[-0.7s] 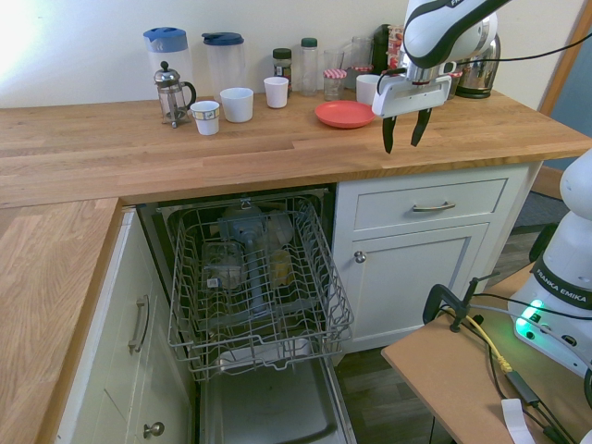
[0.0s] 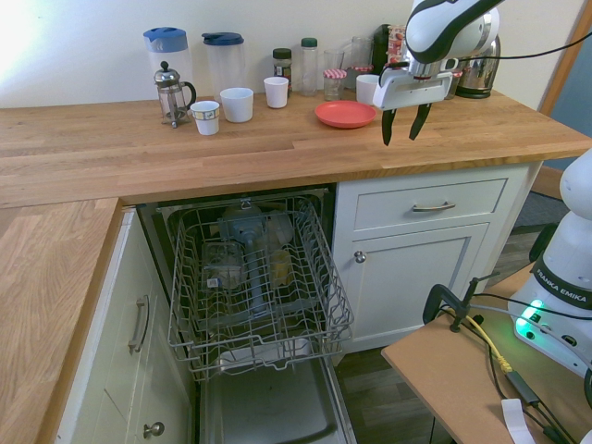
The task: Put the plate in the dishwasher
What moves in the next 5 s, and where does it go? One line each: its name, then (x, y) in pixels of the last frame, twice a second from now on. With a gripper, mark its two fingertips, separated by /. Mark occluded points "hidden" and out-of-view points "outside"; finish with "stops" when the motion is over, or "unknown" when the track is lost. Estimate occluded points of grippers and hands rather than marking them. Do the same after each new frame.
red plate: (345, 114) (345, 114) (345, 114) (345, 114) (345, 114) (344, 114) (343, 114) (339, 113) (327, 102) (308, 83) (292, 67)
robot gripper: (386, 145)/(412, 140) (376, 130)/(401, 129) (366, 114)/(391, 118) (360, 109)/(383, 117) (357, 111)/(379, 121) (357, 111)/(376, 119) (362, 114)/(374, 117) (363, 114)/(369, 115) (353, 98)/(356, 99) (333, 69)/(336, 69) (315, 45)/(318, 44)

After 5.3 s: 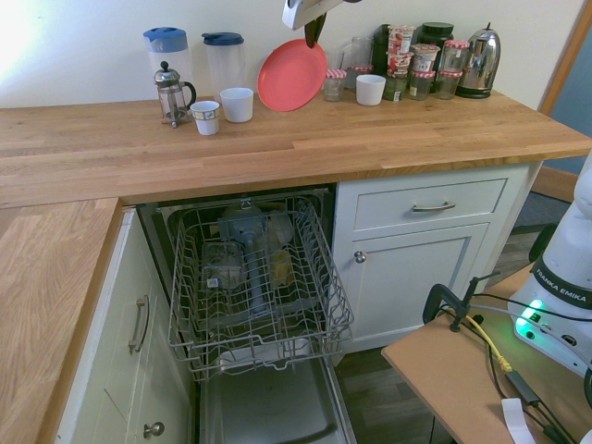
red plate: (292, 75) (261, 102) (242, 137) (235, 160) (230, 192) (228, 247) (227, 272) (219, 283) (224, 294) (229, 301) (229, 303)
robot gripper: (310, 47)/(313, 46) (273, 70)/(275, 67) (250, 110)/(251, 106) (242, 138)/(243, 135) (237, 176)/(237, 172) (233, 237)/(233, 233) (231, 264)/(231, 260) (225, 278)/(225, 274) (228, 291)/(228, 287) (232, 300)/(231, 289) (232, 306)/(229, 279)

